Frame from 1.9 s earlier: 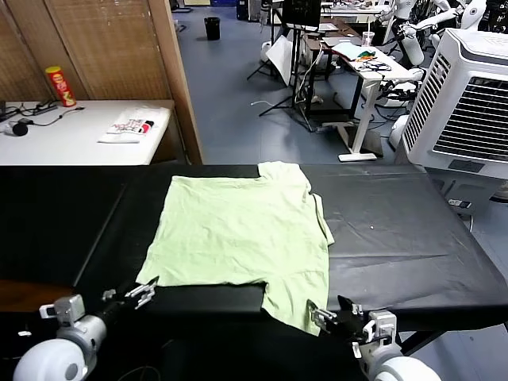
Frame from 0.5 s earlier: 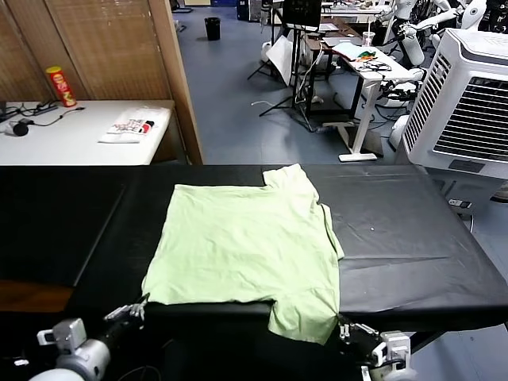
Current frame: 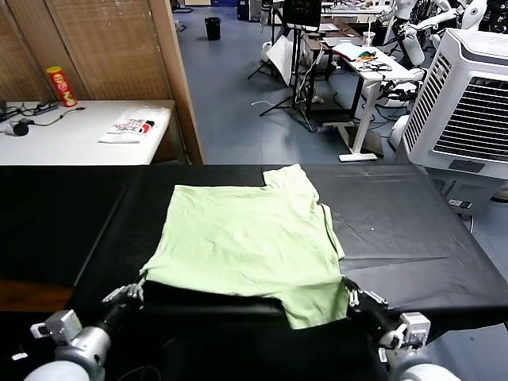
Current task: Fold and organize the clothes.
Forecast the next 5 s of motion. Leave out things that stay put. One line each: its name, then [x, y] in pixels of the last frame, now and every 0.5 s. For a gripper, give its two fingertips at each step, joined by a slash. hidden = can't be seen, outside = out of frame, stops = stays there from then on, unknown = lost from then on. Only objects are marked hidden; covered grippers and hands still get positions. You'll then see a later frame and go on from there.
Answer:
light green shirt: [252, 241] [251, 231] [250, 221] [250, 219] [250, 218] [250, 217] [250, 217] [250, 222] [251, 229] [254, 241] [256, 248]
robot's left gripper: [147, 273]/[150, 272] [149, 248]/[152, 248] [156, 232]/[158, 231] [154, 229]/[156, 229] [138, 233]/[160, 228] [138, 253]/[164, 248] [141, 255]/[166, 249] [155, 252]/[157, 252] [152, 268]/[154, 267] [152, 284]/[155, 283] [133, 279]/[163, 278]
robot's right gripper: [338, 264]/[335, 264] [334, 232]/[332, 232] [330, 223]/[328, 223] [328, 224]/[326, 224] [350, 240]/[323, 243] [336, 253]/[316, 258] [328, 253]/[318, 256] [330, 259]/[328, 259] [344, 274]/[342, 274] [352, 289]/[343, 292] [366, 262]/[335, 269]

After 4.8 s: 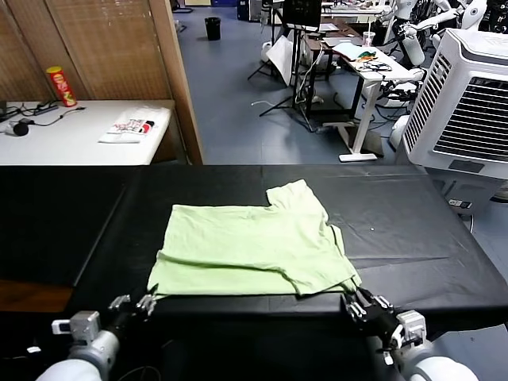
light green shirt: [256, 248] [256, 248] [256, 248] [256, 248] [256, 248] [256, 246] [255, 244] [255, 249] [256, 257] [257, 262] [257, 264]
robot's left gripper: [142, 288]/[161, 287] [137, 245]/[166, 242] [154, 206]/[179, 204] [162, 209]/[185, 207] [170, 209]/[189, 207] [181, 207]/[183, 207] [174, 201]/[176, 201] [169, 223]/[172, 223] [166, 239]/[168, 239] [161, 255]/[163, 256] [152, 258]/[169, 260]
robot's right gripper: [364, 281]/[335, 290] [367, 220]/[337, 223] [341, 191]/[316, 192] [325, 190]/[301, 192] [316, 191]/[301, 192] [311, 188]/[309, 188] [322, 186]/[320, 186] [330, 212]/[328, 212] [331, 230]/[329, 230] [330, 243]/[327, 244] [351, 231]/[327, 237]

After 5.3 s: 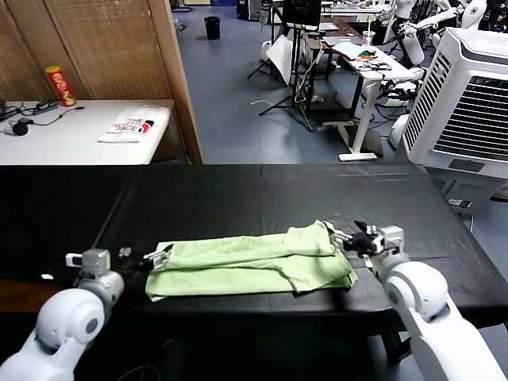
light green shirt: [257, 264] [257, 264] [257, 264] [257, 258] [256, 257] [256, 257] [248, 257] [197, 251] [212, 250] [222, 251] [225, 252]
robot's left gripper: [145, 243]/[173, 245] [156, 246]/[181, 243] [166, 246]/[173, 245] [170, 236]/[175, 235] [143, 232]/[169, 229] [157, 259]/[180, 256] [166, 258]/[169, 258] [104, 236]/[108, 237] [168, 235]/[171, 235] [226, 239]/[229, 239] [239, 239]/[241, 239]
robot's right gripper: [349, 213]/[321, 218] [328, 218]/[307, 222] [322, 220]/[317, 221] [326, 221]/[316, 222] [346, 218]/[319, 222] [349, 218]/[320, 223] [352, 214]/[322, 220] [363, 218]/[333, 222] [374, 225]/[343, 228] [375, 231]/[344, 234] [369, 233]/[338, 236]

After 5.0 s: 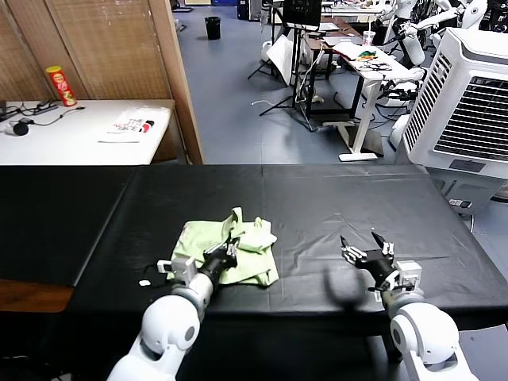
light green shirt: [225, 252] [225, 252] [226, 252] [236, 251] [243, 251] [245, 251] [236, 249] [221, 246] [175, 241] [100, 222] [164, 242]
robot's left gripper: [239, 239]/[241, 239] [244, 234]/[266, 233] [182, 234]/[211, 233] [167, 244]/[196, 242] [170, 251]/[196, 246] [195, 259]/[217, 250] [204, 261]/[219, 252] [202, 244]/[205, 243] [143, 236]/[146, 236] [74, 198]/[79, 199] [188, 239]/[191, 240]
robot's right gripper: [369, 233]/[338, 236] [338, 225]/[309, 232] [277, 226]/[251, 237] [289, 230]/[264, 243] [296, 227]/[268, 236] [304, 228]/[275, 235] [304, 227]/[275, 234] [312, 228]/[282, 235] [317, 230]/[287, 237] [315, 231]/[286, 238] [320, 238]/[290, 244]

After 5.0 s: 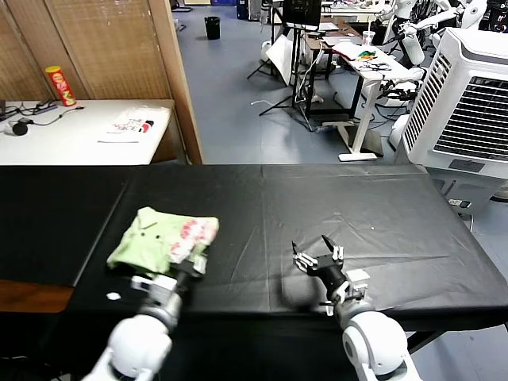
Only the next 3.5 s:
light green shirt: [164, 242] [178, 247] [178, 247] [181, 246] [196, 240] [216, 233] stops
robot's left gripper: [188, 239]/[191, 240] [205, 243]/[234, 257] [171, 236]/[202, 248] [156, 246]/[189, 255] [150, 252]/[183, 259] [153, 252]/[185, 258] [148, 254]/[180, 257] [137, 277]/[171, 280]
robot's right gripper: [320, 238]/[290, 244] [294, 246]/[267, 249] [247, 246]/[225, 243] [228, 241]/[217, 238] [238, 221]/[235, 221] [271, 205]/[258, 214] [313, 229]/[284, 241] [351, 283]/[315, 290]

